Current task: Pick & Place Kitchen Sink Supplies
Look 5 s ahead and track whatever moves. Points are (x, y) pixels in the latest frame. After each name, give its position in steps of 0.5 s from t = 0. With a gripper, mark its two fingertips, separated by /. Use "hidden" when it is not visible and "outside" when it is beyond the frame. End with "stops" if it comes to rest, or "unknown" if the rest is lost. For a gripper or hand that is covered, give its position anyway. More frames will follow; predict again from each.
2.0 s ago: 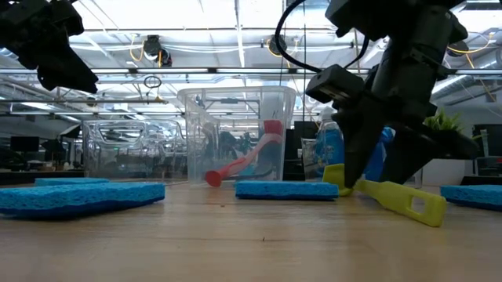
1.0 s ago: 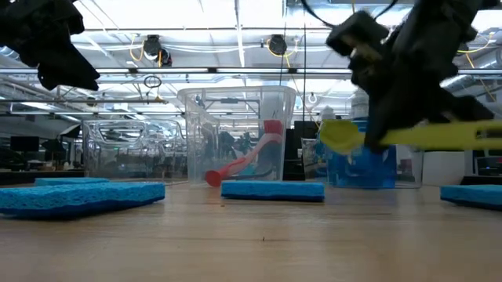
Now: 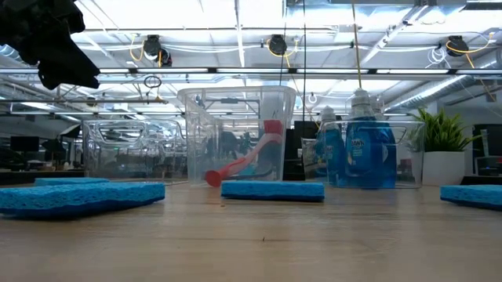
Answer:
yellow dish brush: hidden hidden hidden (275, 9) (246, 33) (242, 76) (244, 107) (245, 115) (247, 125) (241, 141) (235, 154)
robot's left gripper: (102, 86)/(100, 74) (102, 87)/(100, 74) (102, 86)/(100, 74) (102, 86)/(100, 74) (103, 86)/(102, 74) (103, 86)/(102, 75) (103, 87)/(101, 76) (103, 87)/(101, 76) (103, 86)/(101, 76) (103, 86)/(101, 76) (93, 97)/(89, 84)
robot's right gripper: outside outside outside outside/(271, 1) (246, 29)/(246, 30) (239, 71)/(240, 71) (239, 103)/(240, 103) (242, 109)/(245, 111) (239, 107)/(242, 109) (232, 97)/(238, 104) (231, 27)/(237, 38)

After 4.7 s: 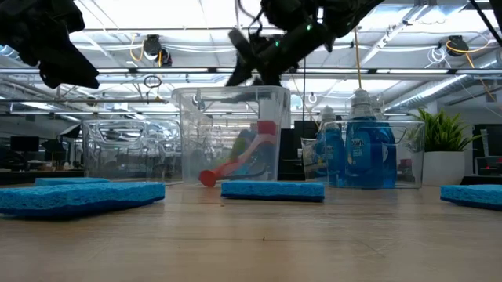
yellow dish brush: (239, 147) (232, 158) (227, 164) stops
blue sponge: (72, 184) (72, 184) (72, 184) (72, 184) (72, 184) (72, 184) (72, 184) (74, 184) (76, 170) (81, 106) (86, 41)
robot's left gripper: (102, 87)/(99, 75) (81, 114)/(78, 100) (34, 155)/(56, 141) (49, 165)/(78, 151) (46, 172)/(79, 159) (50, 173)/(84, 161) (28, 177)/(68, 167) (19, 213)/(62, 203) (34, 209)/(37, 209) outside (68, 95)/(68, 95)
robot's right gripper: (227, 85)/(235, 94) outside outside outside outside outside/(395, 7) outside/(399, 3) stops

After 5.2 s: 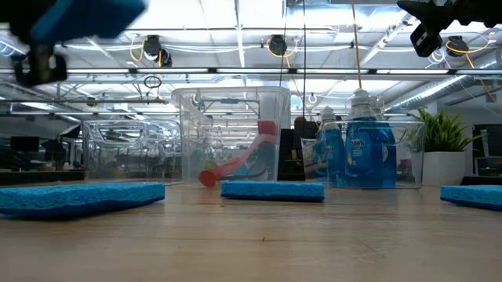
blue sponge: (88, 16) hidden hidden hidden (157, 17) (163, 55) (164, 106) (160, 145) (161, 163) (158, 171) (157, 175)
robot's left gripper: (93, 34)/(93, 34) outside outside outside (149, 9)/(149, 9) (159, 59)/(159, 59) (155, 113)/(155, 113) (156, 147)/(156, 147) (153, 161)/(153, 161) (149, 164)/(156, 162) (136, 144)/(156, 137)

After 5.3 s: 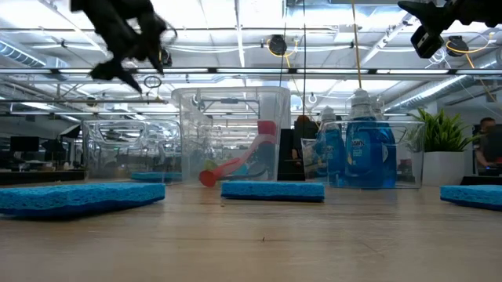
blue sponge: (78, 199) (78, 199) (78, 199) (78, 199) (78, 199) (77, 199) (81, 173) (94, 108) (107, 42) hidden hidden
robot's left gripper: (143, 94)/(163, 77) (153, 13)/outside outside (83, 53)/(127, 18) (69, 136)/(116, 118) (58, 197)/(106, 191) (62, 219)/(88, 216) (69, 211)/(70, 211) (123, 69)/(124, 69) outside outside

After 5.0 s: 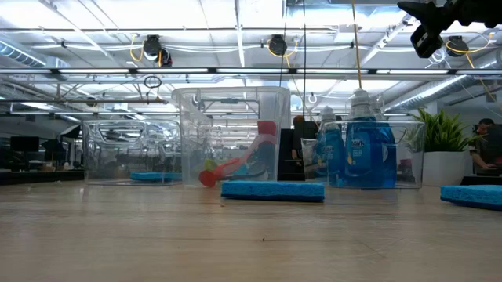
blue sponge: hidden hidden hidden (168, 63) (159, 117) (158, 141) (152, 159) (150, 164) (150, 168) stops
robot's left gripper: outside outside outside (169, 65)/(169, 65) (162, 120)/(162, 120) (162, 143)/(162, 143) (152, 162)/(152, 162) (150, 163)/(152, 163) (146, 163)/(159, 161) (152, 125)/(174, 113) (177, 33)/(183, 7)

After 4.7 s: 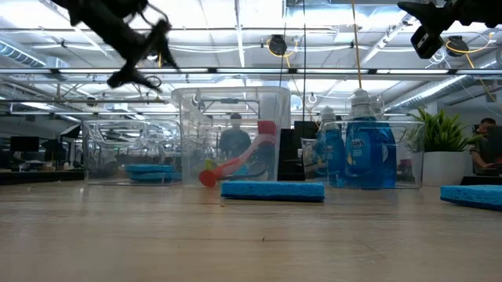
blue sponge: (478, 197) (478, 197) (478, 197) (478, 197) (478, 197) (478, 197) (478, 197) (478, 197) (481, 197) (486, 197) (478, 109)
robot's left gripper: (164, 94)/(181, 74) (180, 3)/outside outside outside outside outside stops
robot's right gripper: outside/(400, 3) outside outside outside/(410, 6) outside/(494, 35) outside outside outside outside outside outside

